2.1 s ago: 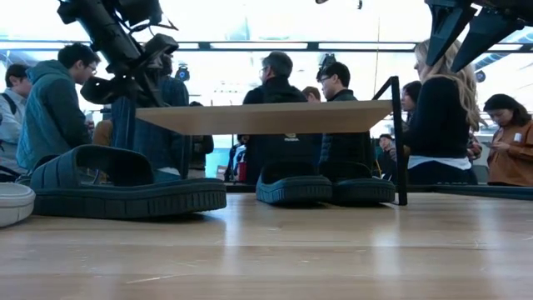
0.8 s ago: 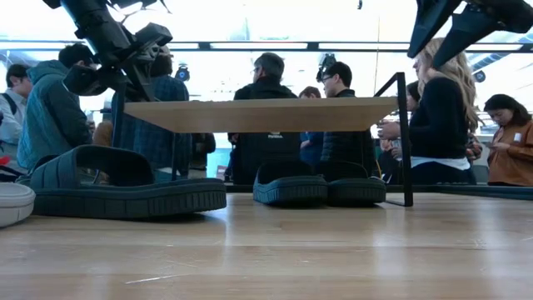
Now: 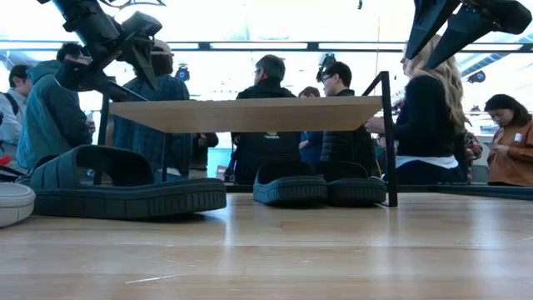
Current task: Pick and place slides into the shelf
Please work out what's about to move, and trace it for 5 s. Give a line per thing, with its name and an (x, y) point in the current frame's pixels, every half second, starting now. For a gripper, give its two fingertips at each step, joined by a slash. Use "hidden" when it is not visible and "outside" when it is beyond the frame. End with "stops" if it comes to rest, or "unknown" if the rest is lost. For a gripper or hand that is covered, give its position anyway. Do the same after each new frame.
robot's left gripper: (139, 106)/(161, 88) (143, 102)/(162, 87) (135, 100)/(153, 86) (121, 91)/(138, 74) (100, 89)/(102, 87) (108, 105)/(109, 104) (101, 98)/(102, 97) (97, 105)/(98, 104) (98, 115)/(98, 114) stops
robot's right gripper: (409, 60)/(426, 68) (411, 61)/(428, 68) (413, 63)/(429, 69) (414, 65)/(431, 71) (415, 69)/(432, 75) (422, 72)/(439, 78) (426, 75)/(443, 81) (426, 68)/(432, 72) (401, 78)/(401, 78) (392, 82)/(392, 82) (391, 86)/(391, 86)

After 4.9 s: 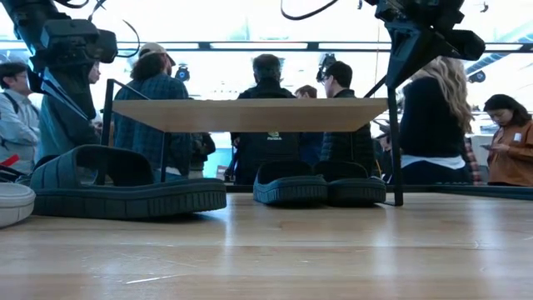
black slide sandal: (125, 187) (125, 187) (125, 187) (127, 184) (131, 179) (135, 173) (175, 140) (209, 131) (209, 154) (204, 169) (199, 181)
robot's left gripper: (101, 113)/(102, 113) (93, 81)/(93, 80) (2, 80)/(2, 80) (53, 85)/(64, 84) (83, 133)/(100, 141) (89, 151)/(100, 160) (138, 134)/(139, 134) (215, 112)/(215, 112) (209, 131)/(209, 133) (203, 135)/(208, 145) (124, 52)/(119, 26)
robot's right gripper: (390, 87)/(390, 87) (394, 52)/(394, 52) (400, 30)/(402, 33) (427, 30)/(439, 53) (479, 23)/(491, 51) (478, 23)/(489, 51) (481, 30)/(491, 55) (468, 35)/(485, 57) stops

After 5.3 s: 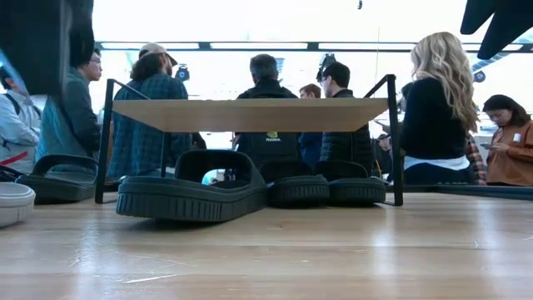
black slide sandal: (196, 188) (199, 188) (201, 188) (201, 188) (207, 187) (212, 186) stops
robot's left gripper: (87, 81)/(87, 80) (184, 194)/(184, 194) (259, 179)/(259, 179) (160, 115)/(160, 115) (188, 186)/(188, 186) (208, 195)/(208, 195) (211, 158)/(212, 157) (30, 47)/(28, 44) (56, 88)/(59, 87) (64, 126)/(62, 129) (65, 133)/(64, 136)
robot's right gripper: (465, 37)/(480, 57) (459, 37)/(475, 57) (462, 41)/(477, 60) (478, 42)/(492, 61) (475, 45)/(489, 63) (475, 45)/(489, 63) (475, 47)/(490, 65) (481, 55)/(495, 70) (488, 62)/(500, 75) (488, 64)/(500, 76) (488, 70)/(500, 80)

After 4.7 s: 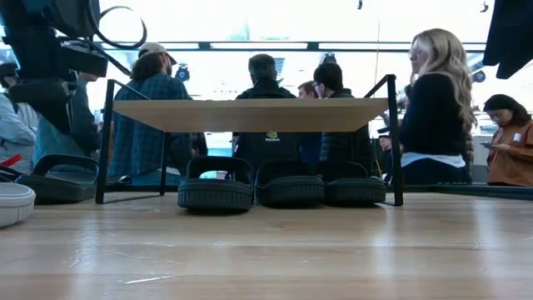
robot's left gripper: (78, 126)/(77, 130) (64, 133)/(64, 135) (65, 143)/(64, 146) (71, 148)/(69, 152) (67, 144)/(66, 147) (67, 150)/(65, 155) (67, 154)/(65, 159) (82, 136)/(85, 137) (83, 122)/(88, 121) (93, 123)/(99, 119) (83, 150)/(91, 146)
robot's right gripper: (488, 66)/(500, 77) (490, 80)/(503, 88) (505, 85)/(517, 93) (525, 76)/outside (529, 74)/outside (530, 75)/outside (531, 76)/outside (529, 76)/outside (525, 76)/outside (523, 75)/outside (522, 74)/outside

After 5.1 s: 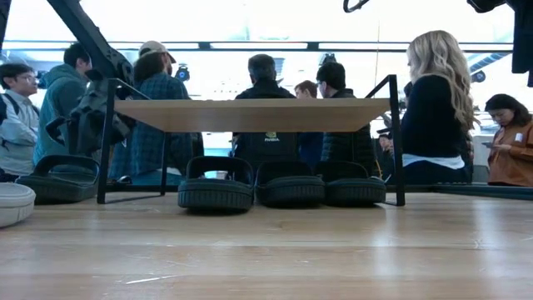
robot's left gripper: (79, 154)/(87, 151) (72, 160)/(80, 158) (80, 153)/(88, 151) (90, 158)/(100, 157) (76, 155)/(86, 155) (70, 157)/(78, 155) (61, 154)/(69, 152) (72, 155)/(80, 153) (121, 143)/(127, 140) (114, 156)/(114, 156) (113, 159)/(114, 159)
robot's right gripper: (518, 73)/outside (506, 73)/(522, 84) (504, 72)/(520, 84) (503, 70)/(519, 83) (502, 70)/(519, 83) (503, 71)/(519, 83) (501, 71)/(516, 83) (495, 75)/(508, 85) (499, 75)/(513, 86) (497, 74)/(511, 85) (491, 74)/(505, 85)

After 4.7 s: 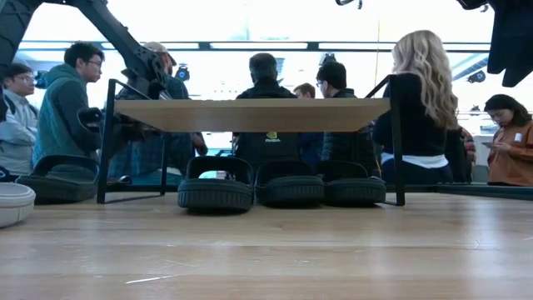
wooden shelf with black metal frame: (256, 133) (256, 133) (256, 133) (256, 133) (256, 133) (256, 133) (257, 133) (261, 133) (262, 133) (265, 133) (268, 133)
black slide sandal: (58, 180) (58, 180) (58, 180) (58, 180) (58, 180) (58, 180) (55, 181) (51, 182) (50, 182) (39, 182) (34, 182)
robot's left gripper: (112, 156)/(112, 156) (116, 159)/(117, 159) (88, 150)/(88, 150) (109, 139)/(110, 139) (112, 151)/(113, 151) (90, 163)/(91, 163) (82, 170)/(83, 170) (63, 161)/(64, 162) (94, 170)/(94, 170) (66, 186)/(67, 186) (105, 168)/(106, 168)
robot's right gripper: (492, 74)/(506, 85) (491, 74)/(505, 85) (489, 74)/(501, 84) (487, 73)/(500, 84) (489, 73)/(503, 84) (498, 69)/(510, 81) (503, 68)/(516, 81) (503, 68)/(515, 81) (504, 68)/(517, 81) (511, 68)/(524, 81) (511, 68)/(522, 81)

